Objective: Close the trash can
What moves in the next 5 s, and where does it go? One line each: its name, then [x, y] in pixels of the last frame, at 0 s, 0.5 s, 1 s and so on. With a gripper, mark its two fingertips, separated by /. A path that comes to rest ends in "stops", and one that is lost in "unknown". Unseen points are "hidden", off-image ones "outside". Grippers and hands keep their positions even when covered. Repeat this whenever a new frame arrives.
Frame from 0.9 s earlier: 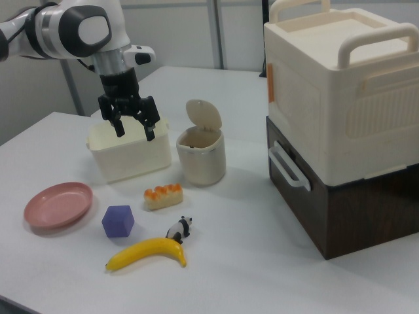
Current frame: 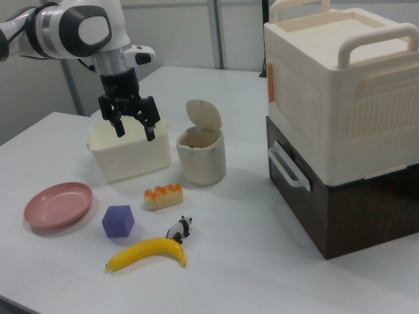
beige trash can lid: [204, 115] [204, 115] [204, 115] [204, 115] [204, 115] [204, 115] [204, 115] [204, 115] [204, 115] [203, 119] [201, 125]
gripper: [153, 139]/[125, 136] [150, 142]/[129, 139] [140, 143]/[140, 143] [140, 142]/[140, 142] [153, 127]/[153, 127] [180, 102]/[180, 102] [203, 85]/[202, 85] [208, 88]/[207, 88] [208, 88]/[207, 88] [208, 97]/[208, 97] [203, 114]/[203, 114]

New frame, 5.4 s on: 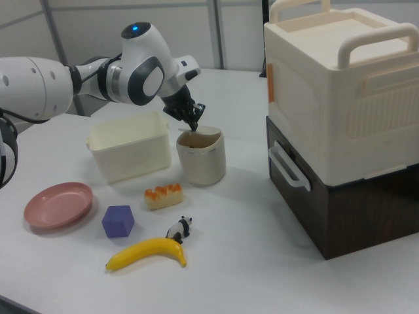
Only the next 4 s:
gripper: [197, 128]/[197, 128] [193, 139]/[193, 139] [193, 140]/[193, 140] [178, 131]/[178, 131] [151, 132]/[150, 132] [134, 133]/[127, 132] [144, 131]/[122, 128] [144, 126]/[117, 123] [143, 125]/[116, 122]

